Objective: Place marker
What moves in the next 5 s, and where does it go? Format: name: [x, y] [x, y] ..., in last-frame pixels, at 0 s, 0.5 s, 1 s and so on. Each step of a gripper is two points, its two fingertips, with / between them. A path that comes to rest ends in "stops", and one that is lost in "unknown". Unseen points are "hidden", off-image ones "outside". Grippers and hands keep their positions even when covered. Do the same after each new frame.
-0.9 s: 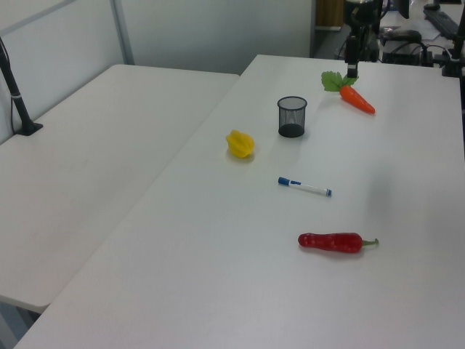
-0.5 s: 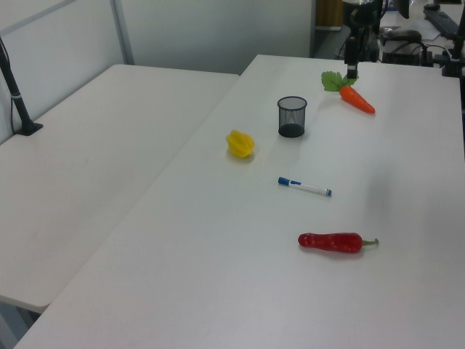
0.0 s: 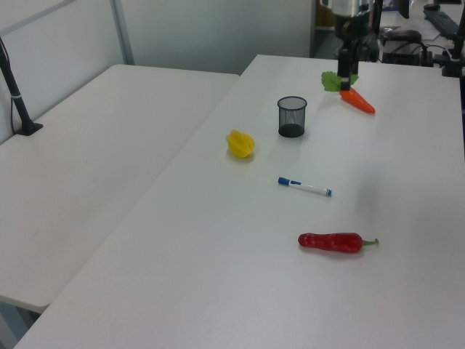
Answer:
white marker with blue cap: [304, 187] [304, 187] [304, 187] [304, 187] [305, 186] [306, 185] [303, 172] [298, 129] [293, 84] [286, 78] [284, 85]
gripper: [353, 74]/[345, 89] [322, 113]/[311, 129] [308, 142]/[296, 159] [297, 163]/[286, 180] [293, 174]/[286, 185] [290, 180]/[287, 185] [289, 171]/[286, 175] [285, 117]/[282, 120] [281, 72]/[278, 74] [277, 65]/[273, 67] [275, 74]/[271, 76]

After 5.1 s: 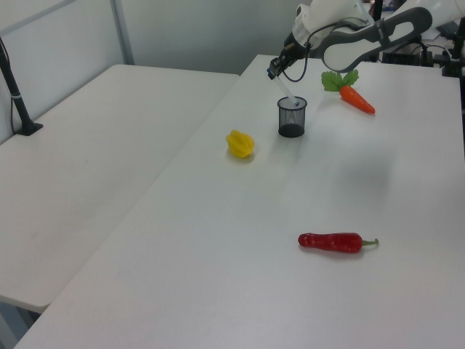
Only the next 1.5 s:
white marker with blue cap: [283, 87] [291, 111] stops
gripper: [275, 75]/[271, 77] [281, 73]/[267, 81] [280, 70]/[262, 81] [290, 73]/[275, 87]

